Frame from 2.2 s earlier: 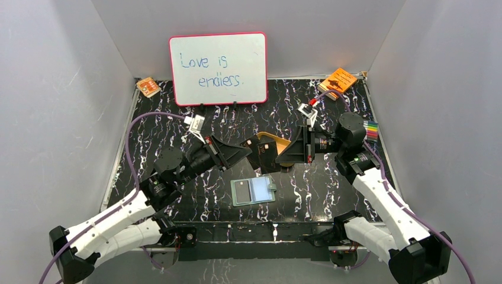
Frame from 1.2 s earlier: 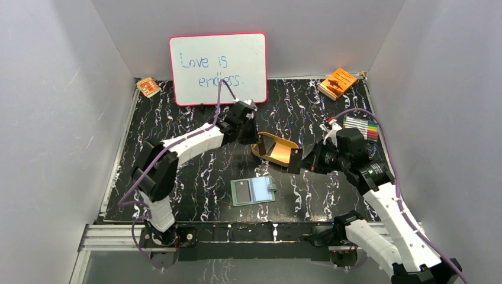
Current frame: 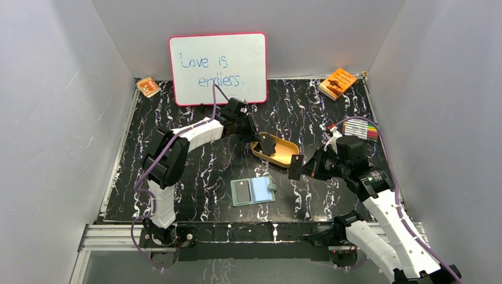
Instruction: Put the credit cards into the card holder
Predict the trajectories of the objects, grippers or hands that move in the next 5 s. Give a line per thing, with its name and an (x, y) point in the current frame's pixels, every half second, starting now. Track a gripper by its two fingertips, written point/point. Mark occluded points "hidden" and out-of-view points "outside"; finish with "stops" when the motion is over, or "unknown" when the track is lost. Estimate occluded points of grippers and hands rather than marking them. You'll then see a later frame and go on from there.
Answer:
black credit card: (296, 167) (289, 169) (283, 175) (278, 191) (280, 197) (282, 200) (282, 201) (282, 201) (281, 201) (274, 197) (269, 193)
robot's left gripper: (258, 140)/(260, 139) (249, 140)/(259, 136) (234, 167)/(253, 164) (244, 182)/(262, 184) (248, 180)/(263, 182) (243, 178)/(260, 181) (248, 180)/(264, 183) (250, 182)/(260, 184) (251, 182)/(254, 182) (251, 182)/(253, 183) (249, 183)/(250, 183)
robot's right gripper: (299, 170)/(299, 170) (297, 171)/(297, 171) (286, 177)/(286, 177) (281, 193)/(281, 193) (285, 198)/(285, 198) (287, 199)/(287, 199) (287, 199)/(287, 199) (287, 198)/(287, 198) (285, 199)/(285, 199) (277, 197)/(277, 197) (274, 192)/(274, 192)

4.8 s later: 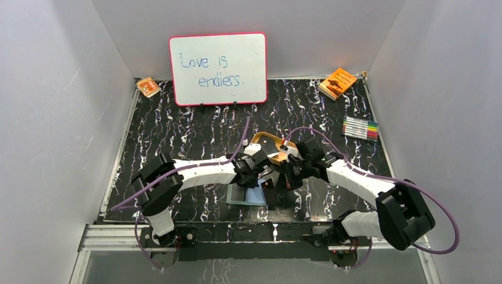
black credit card: (270, 193) (267, 192) (265, 194) (264, 196) (261, 198) (258, 198) (248, 197) stops
robot's left gripper: (249, 184)/(250, 184) (247, 184)/(248, 184) (247, 184)/(248, 184) (247, 184)/(248, 184) (241, 183)/(252, 184) (238, 177)/(254, 179) (228, 173)/(245, 173) (221, 183)/(235, 183) (203, 189)/(215, 186) (206, 192)/(216, 189) (207, 194)/(216, 192)
robot's right gripper: (274, 192)/(274, 192) (270, 192)/(270, 192) (269, 193)/(269, 193) (268, 195)/(268, 195) (263, 196)/(263, 196) (259, 197)/(259, 197) (250, 195)/(250, 195) (248, 193)/(248, 193) (252, 192)/(252, 192) stops

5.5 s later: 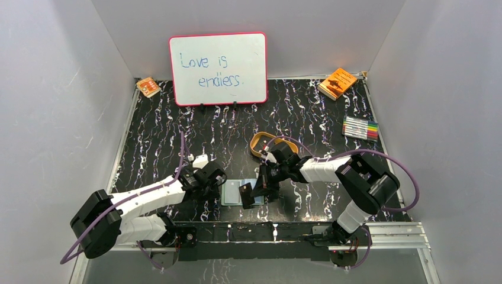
black credit card: (246, 195) (245, 192) (242, 190) (240, 188) (239, 187) (237, 188) stops
robot's left gripper: (209, 196)/(216, 194) (211, 195)/(217, 194) (215, 193)/(220, 192) (216, 193)/(220, 192) (217, 192)/(221, 191) (217, 192)/(221, 191) (218, 192)/(222, 191) (219, 192)/(222, 191) (219, 193)/(222, 192) (214, 196)/(219, 195) (215, 196)/(220, 195)
robot's right gripper: (251, 195)/(251, 195) (249, 192)/(249, 192) (246, 190)/(246, 190) (245, 188)/(245, 188) (243, 188)/(243, 188) (240, 190)/(240, 190) (239, 192)/(239, 192) (238, 192)/(241, 193) (237, 188)/(246, 191) (238, 180)/(253, 182) (247, 188)/(247, 188)

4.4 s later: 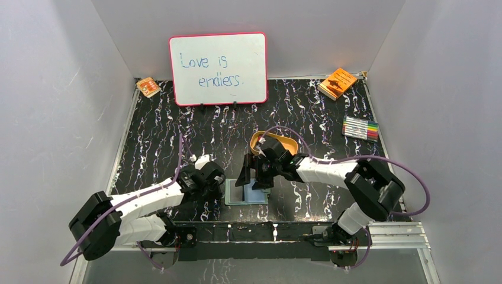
robot's left gripper: (216, 195)/(220, 194) (214, 196)/(219, 195) (218, 195)/(222, 194) (220, 195)/(224, 194) (221, 195)/(225, 194) (218, 195)/(223, 194) (206, 194)/(222, 190) stops
robot's right gripper: (236, 184)/(252, 187) (247, 185)/(248, 185) (248, 192)/(248, 192) (245, 194)/(245, 194) (245, 195)/(245, 195) (242, 192)/(248, 192) (253, 183)/(270, 180) (266, 186)/(285, 183) (258, 185)/(272, 182) (266, 190)/(275, 188) (268, 187)/(270, 186)

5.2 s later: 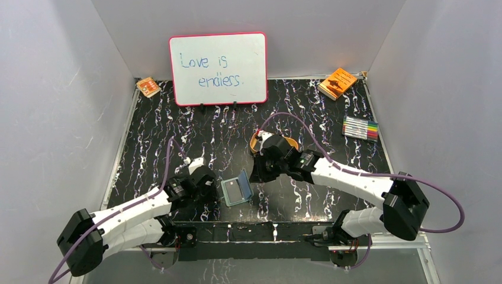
green card holder: (238, 189) (233, 191) (231, 195) stops
robot's left gripper: (210, 198)/(218, 196) (215, 199)/(216, 198) (209, 199)/(210, 199) (207, 192)/(209, 192) (206, 192)/(217, 187) (211, 196)/(220, 192) stops
robot's right gripper: (250, 180)/(252, 179) (237, 186)/(238, 186) (228, 198)/(237, 195) (240, 184)/(244, 183) (238, 198)/(240, 197) (235, 200)/(238, 199) (235, 197)/(245, 195) (237, 196)/(249, 198) (237, 198)/(246, 203) (234, 199)/(241, 203) (234, 201)/(238, 203)

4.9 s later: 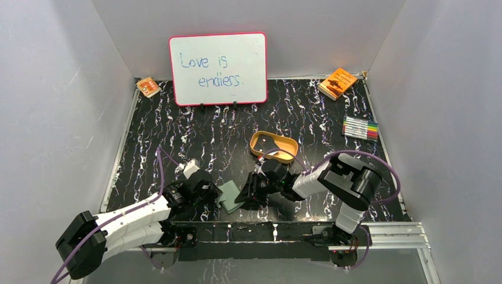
green card holder: (231, 196) (230, 196) (242, 160) (254, 122) (268, 102) (268, 98) (262, 99) (256, 100) (246, 109) (235, 118) (225, 126)
robot's left gripper: (218, 195)/(221, 193) (218, 195)/(221, 193) (203, 189)/(221, 178) (196, 136)/(215, 126) (221, 104)/(240, 97) (235, 106)/(249, 99) (240, 105)/(254, 100) (246, 108)/(257, 103) (249, 106)/(251, 105) (215, 107)/(217, 106) (227, 130)/(229, 132)
robot's right gripper: (235, 200)/(240, 203) (233, 202)/(236, 203) (235, 192)/(236, 192) (266, 133)/(267, 132) (282, 106)/(282, 105) (282, 100)/(283, 100) (269, 103)/(270, 103) (267, 106)/(268, 105) (262, 110)/(265, 107) (247, 128)/(265, 104) (262, 147)/(264, 136)

